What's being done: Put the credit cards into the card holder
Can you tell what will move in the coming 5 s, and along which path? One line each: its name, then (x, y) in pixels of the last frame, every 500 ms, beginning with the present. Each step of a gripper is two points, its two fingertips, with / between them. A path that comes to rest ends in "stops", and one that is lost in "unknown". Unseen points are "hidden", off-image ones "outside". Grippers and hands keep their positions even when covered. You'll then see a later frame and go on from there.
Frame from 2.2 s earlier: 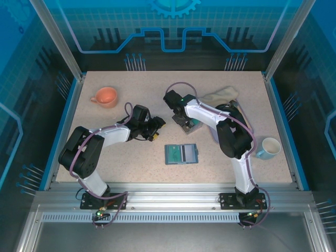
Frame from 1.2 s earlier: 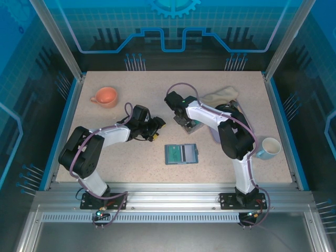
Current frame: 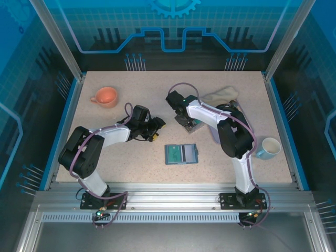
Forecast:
black credit card: (187, 126) (188, 125) (188, 124) (188, 121) (190, 116) (187, 111) (185, 107) (188, 114) (189, 131) (193, 150) (194, 153)
robot's left gripper: (158, 134)/(164, 126) (158, 134)/(164, 126) (158, 134)/(164, 126) (158, 134)/(164, 126) (161, 129)/(167, 121) (180, 115)/(184, 109) (184, 110)/(184, 110) (185, 111)/(185, 110) (167, 134)/(174, 127) (160, 153)/(169, 149) (162, 157)/(168, 154)
robot's right gripper: (187, 121)/(192, 117) (188, 119)/(193, 115) (190, 118)/(191, 116) (189, 116)/(189, 116) (192, 110)/(192, 110) (190, 107)/(190, 107) (190, 107)/(191, 107) (190, 107)/(190, 107) (192, 130)/(192, 130) (197, 150)/(197, 150) (197, 151)/(197, 151)

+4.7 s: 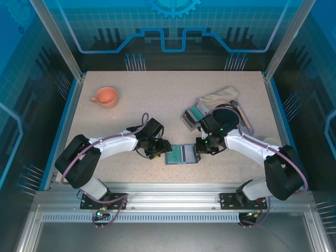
black credit card: (196, 153) (193, 153) (194, 149) (184, 149) (192, 146) (188, 152) (183, 153) (180, 153) (177, 153) stops
robot's right gripper: (199, 150)/(199, 150) (196, 150)/(196, 150) (194, 147)/(194, 147) (186, 146)/(186, 146) (197, 140)/(197, 140) (191, 150)/(191, 150) (186, 151)/(186, 151) (183, 151)/(183, 151) (178, 151)/(179, 151) (180, 149)/(185, 150) (196, 107)/(207, 109)

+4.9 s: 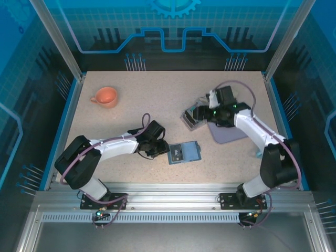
black credit card: (191, 118) (191, 118) (180, 124) (173, 128) stops
clear plastic box of cards: (195, 117) (195, 117) (186, 123) (180, 127) (178, 128) (178, 128) (179, 128) (179, 127) stops
robot's left gripper: (162, 153)/(167, 151) (163, 136)/(169, 132) (162, 137)/(168, 133) (157, 140)/(163, 136) (148, 143)/(155, 136) (142, 143)/(150, 135) stops
robot's right gripper: (194, 116)/(204, 118) (195, 104)/(206, 105) (184, 113)/(193, 116) (186, 110)/(196, 109) (168, 127)/(175, 123) (171, 130)/(177, 125) (173, 129)/(178, 124) (174, 128)/(178, 124) (175, 127)/(178, 123) (175, 125)/(178, 123) (176, 124)/(177, 123)

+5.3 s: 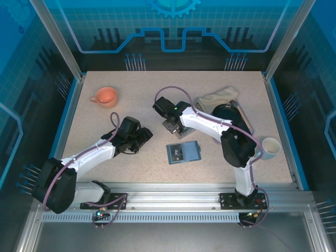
black credit card: (174, 127) (186, 115) (184, 116) (182, 117) (178, 138) (178, 152) (182, 150) (184, 150) stops
robot's left gripper: (142, 144)/(150, 136) (157, 134)/(163, 126) (176, 123)/(178, 118) (178, 118)/(178, 118) (175, 137)/(175, 137) (175, 151)/(175, 151) (179, 150)/(179, 150) (182, 150)/(182, 150) (185, 151)/(186, 151) (180, 152)/(186, 150) (177, 154)/(181, 153)
robot's right gripper: (176, 123)/(176, 122) (189, 114)/(189, 114) (186, 115)/(186, 115) (187, 117)/(188, 118) (192, 136)/(202, 138) (192, 148)/(202, 148) (196, 148)/(199, 149) stops

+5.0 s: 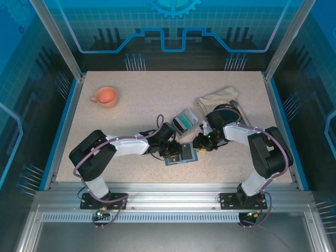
blue card holder: (181, 153) (180, 154) (180, 154) (180, 154) (182, 153) (183, 153) (187, 153) stops
robot's left gripper: (177, 154)/(181, 152) (161, 148)/(171, 144) (160, 153)/(170, 147) (161, 153)/(171, 147) (165, 152)/(173, 146) (168, 150)/(174, 146) (184, 145)/(190, 141) (189, 148)/(195, 144) (189, 148)/(195, 144) (189, 149)/(195, 145) (182, 147)/(190, 143)
robot's right gripper: (194, 148)/(199, 149) (199, 148)/(204, 148) (199, 149)/(203, 150) (197, 148)/(201, 148) (196, 149)/(199, 150) (196, 150)/(198, 150) (195, 150)/(197, 150) (200, 145)/(204, 146) (201, 147)/(204, 148) stops

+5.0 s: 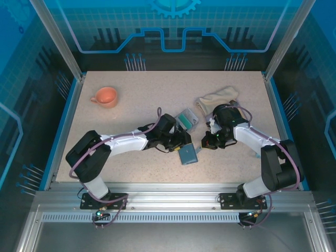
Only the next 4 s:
robot's left gripper: (182, 147)/(190, 143) (177, 153)/(185, 150) (179, 154)/(185, 152) (176, 153)/(183, 151) (179, 154)/(184, 153) (180, 154)/(185, 153) stops
robot's right gripper: (202, 147)/(202, 147) (201, 147)/(201, 147) (199, 146)/(199, 146) (199, 146)/(199, 146) (198, 146)/(198, 146) (193, 148)/(193, 148) (191, 151)/(191, 151) stops

